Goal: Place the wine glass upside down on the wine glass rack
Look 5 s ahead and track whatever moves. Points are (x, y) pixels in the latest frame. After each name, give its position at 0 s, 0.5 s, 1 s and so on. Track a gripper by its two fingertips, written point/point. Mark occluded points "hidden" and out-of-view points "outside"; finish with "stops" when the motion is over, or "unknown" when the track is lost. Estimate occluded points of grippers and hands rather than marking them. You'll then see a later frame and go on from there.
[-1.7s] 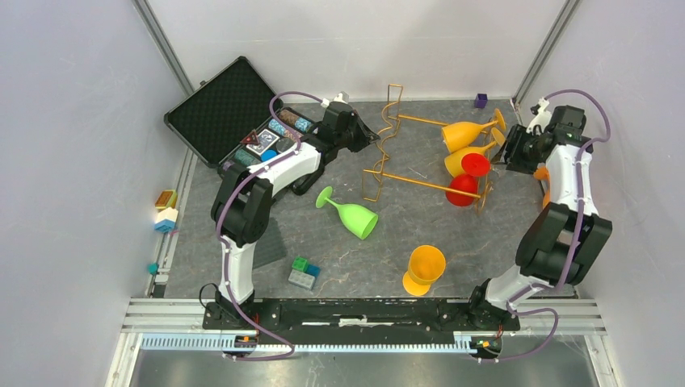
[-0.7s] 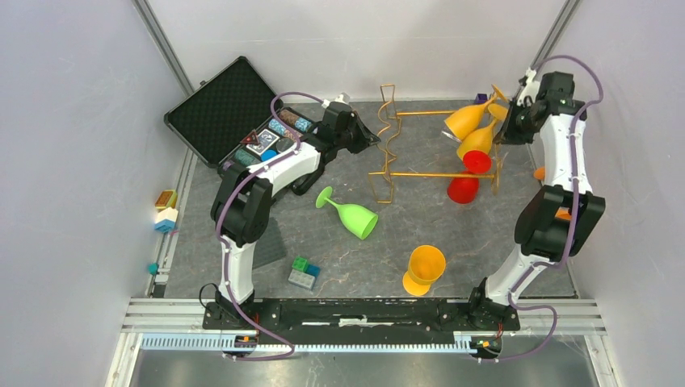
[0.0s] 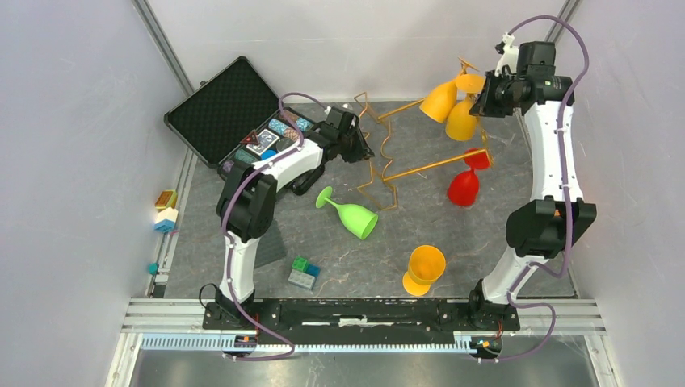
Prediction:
gold wire glass rack: (422, 137) (417, 134) (412, 131) (407, 128) (392, 125) (389, 124) (388, 124) stops
yellow wine glass: (446, 96) (425, 88) (403, 79) (382, 71) (353, 70) (356, 65) (346, 69) (341, 84) stops
yellow wine glass: (463, 110) (455, 123) (447, 136) (439, 148) (437, 139) (437, 136) (438, 140) (439, 154) (439, 156) (439, 154) hidden
robot's left gripper: (371, 157)/(373, 155) (370, 158)/(376, 156) (364, 159)/(375, 157) (359, 165)/(373, 163) (353, 164)/(373, 163) (348, 147)/(368, 146) (336, 149)/(356, 148) (319, 166)/(340, 167) (298, 175)/(322, 180) (267, 168)/(293, 180) (271, 141)/(302, 145)
robot's right gripper: (473, 112)/(473, 112) (466, 95)/(466, 95) (441, 94)/(441, 94) (410, 97)/(410, 97) (383, 108)/(383, 108) (380, 103)/(380, 103) (373, 102)/(373, 102) (365, 101)/(365, 101) (364, 102)/(364, 102) (353, 107)/(367, 102) (344, 113)/(375, 101)

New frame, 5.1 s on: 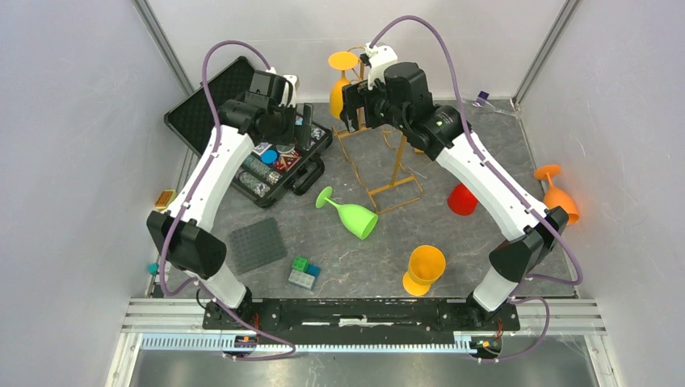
green wine glass: (350, 215) (350, 215) (350, 215) (350, 215) (350, 215) (350, 215) (350, 215) (350, 215) (350, 215) (350, 214) (344, 189)
robot's left gripper: (279, 140)/(309, 142) (319, 134)/(334, 120) (357, 106)/(367, 88) (373, 103)/(380, 93) (381, 91)/(381, 91) (376, 91)/(377, 88) (355, 98)/(365, 84) (330, 122)/(344, 112) (311, 206)/(327, 206) (315, 201)/(324, 202) (312, 186)/(312, 186)
robot's right gripper: (343, 114)/(373, 102) (347, 114)/(376, 101) (372, 96)/(403, 88) (415, 99)/(433, 97) (413, 107)/(423, 107) (409, 106)/(418, 106) (404, 104)/(429, 103) (408, 103)/(437, 103) (416, 103)/(447, 101) (420, 105)/(452, 103) (419, 108)/(451, 106)

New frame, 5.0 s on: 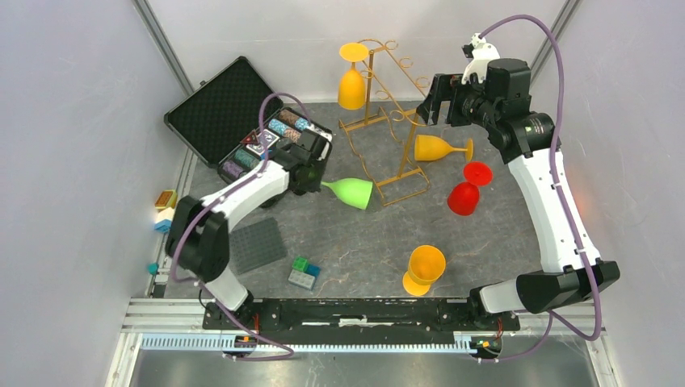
green wine glass: (345, 190) (324, 160) (329, 136) (336, 134) (344, 153) (341, 152) (337, 150) (343, 145) (349, 144) (351, 144) (351, 133)
robot's left gripper: (313, 187)/(313, 187) (287, 143)/(287, 143) (307, 109)/(307, 109) (328, 107)/(328, 107) (339, 128)/(339, 128) (335, 127)/(335, 127) (331, 126)/(331, 126) (324, 113)/(332, 147) (310, 140)/(337, 161) (327, 135)/(334, 128) (338, 136)/(338, 136)
robot's right gripper: (419, 108)/(451, 106) (417, 107)/(448, 103) (421, 101)/(452, 99) (404, 86)/(426, 84) (346, 121)/(357, 120) (342, 118)/(347, 118) (343, 119)/(343, 119) (342, 123)/(342, 123) (348, 126)/(348, 126) (349, 127)/(349, 127) (350, 121)/(350, 121)

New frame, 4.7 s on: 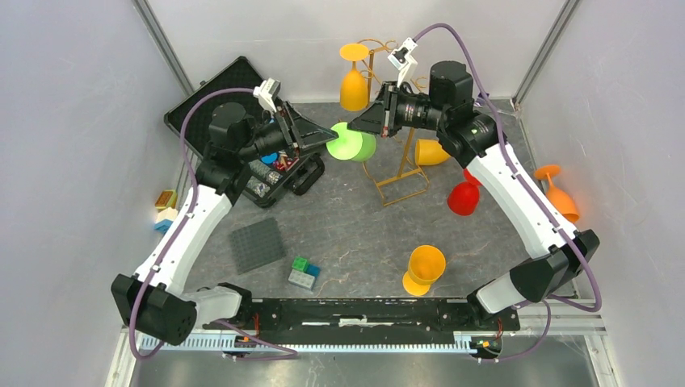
green wine glass: (351, 143) (351, 123) (350, 102) (354, 98) (359, 92) (363, 95) stops
robot's left gripper: (334, 140)/(337, 134) (340, 124)/(340, 124) (344, 79)/(344, 79) (351, 74)/(351, 74) (353, 65)/(353, 65) (364, 71)/(364, 71) (358, 76)/(363, 65) (348, 89)/(356, 77) (335, 135)/(344, 126) (328, 152)/(339, 145) (326, 155)/(338, 148)
robot's right gripper: (349, 124)/(349, 124) (347, 116)/(362, 111) (387, 94)/(408, 91) (393, 100)/(416, 96) (398, 98)/(421, 94) (398, 101)/(421, 98) (407, 110)/(434, 105) (422, 118)/(453, 112) (453, 155)/(488, 154) (483, 176)/(511, 189) (479, 170)/(490, 180)

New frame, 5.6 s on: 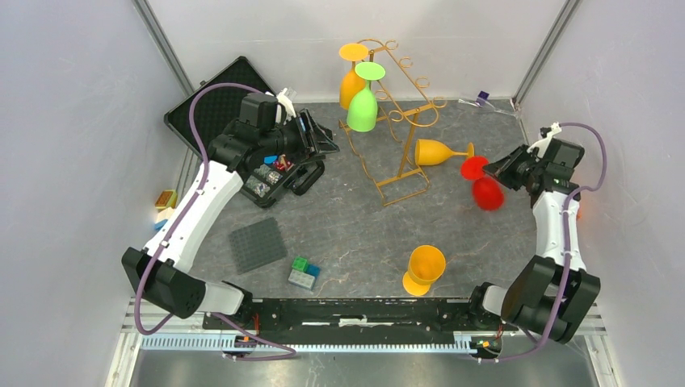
red wine glass: (483, 184) (516, 93) (468, 34) (389, 30) (372, 47) (355, 78) (350, 110) (365, 123) (373, 111) (373, 118) (369, 121)
robot's left gripper: (326, 155)/(338, 149) (325, 153)/(337, 146) (339, 107)/(347, 102) (362, 54)/(367, 53) (370, 51)/(371, 50) (361, 68)/(361, 68) (356, 90)/(356, 90) (372, 101)/(372, 101) (378, 85)/(378, 85) (381, 90)/(382, 90) (378, 96)/(383, 85)
robot's right gripper: (484, 168)/(484, 168) (515, 101)/(515, 101) (495, 5)/(495, 5) (401, 28)/(401, 28) (385, 43)/(385, 43) (384, 57)/(396, 54) (404, 70)/(420, 69) (412, 82)/(429, 83) (416, 83)/(434, 84) (417, 86)/(435, 87) (421, 92)/(440, 93)

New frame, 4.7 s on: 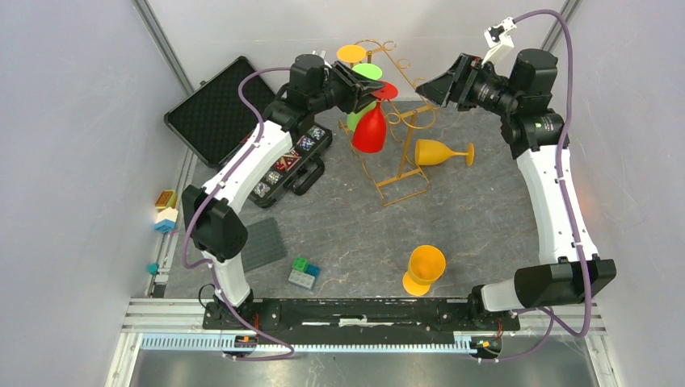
yellow wine glass: (441, 153) (441, 153) (441, 153) (441, 153) (441, 153) (441, 151) (442, 149) (448, 136) (496, 47) (439, 34) (346, 139)
robot's left gripper: (380, 94)/(384, 86) (375, 96)/(381, 84) (378, 100)/(385, 90) (378, 101)/(385, 91) (363, 113)/(373, 103) (356, 125)/(366, 116) (354, 126)/(365, 117) (352, 125)/(363, 116) (349, 127)/(359, 118) (317, 111)/(328, 104) (244, 99)/(258, 90)
robot's right gripper: (419, 88)/(436, 89) (427, 94)/(449, 94) (435, 104)/(461, 103) (445, 108)/(474, 108) (465, 136)/(494, 140) (465, 158)/(484, 159) (470, 157)/(478, 157) (474, 152)/(474, 152) (535, 63)/(535, 63) outside (368, 112)/(368, 112)

